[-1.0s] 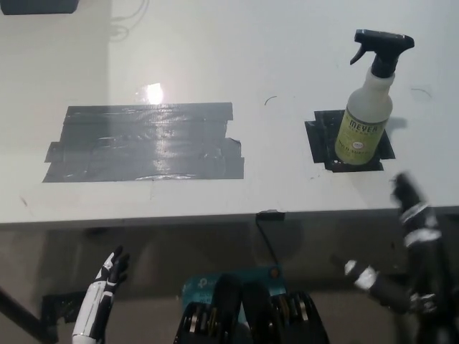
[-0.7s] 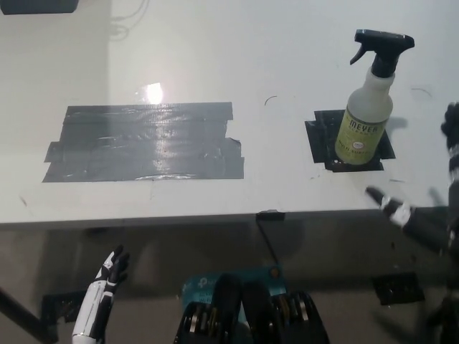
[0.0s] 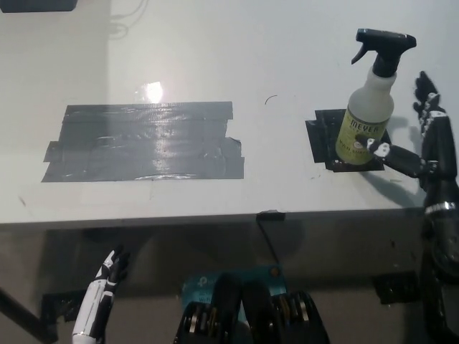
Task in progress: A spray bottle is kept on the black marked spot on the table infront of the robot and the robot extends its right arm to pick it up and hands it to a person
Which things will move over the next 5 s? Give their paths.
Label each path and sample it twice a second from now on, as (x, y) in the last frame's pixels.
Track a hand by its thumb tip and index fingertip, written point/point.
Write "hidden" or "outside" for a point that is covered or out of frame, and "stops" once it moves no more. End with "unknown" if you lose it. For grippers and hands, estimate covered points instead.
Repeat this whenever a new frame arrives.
spray bottle with green label: (369, 105) (369, 105) (374, 94) (355, 80) (282, 66) (237, 69) (225, 20) hidden hidden hidden hidden
right robot hand: (356, 137)/(423, 72) (339, 142)/(389, 87) (342, 129)/(380, 104) (324, 113)/(364, 95) (263, 97)/(305, 68) (219, 100)/(260, 68) (222, 109)/(258, 55) (254, 119)/(293, 44) (316, 231)/(364, 165) (331, 312)/(371, 248) (325, 314)/(362, 248)

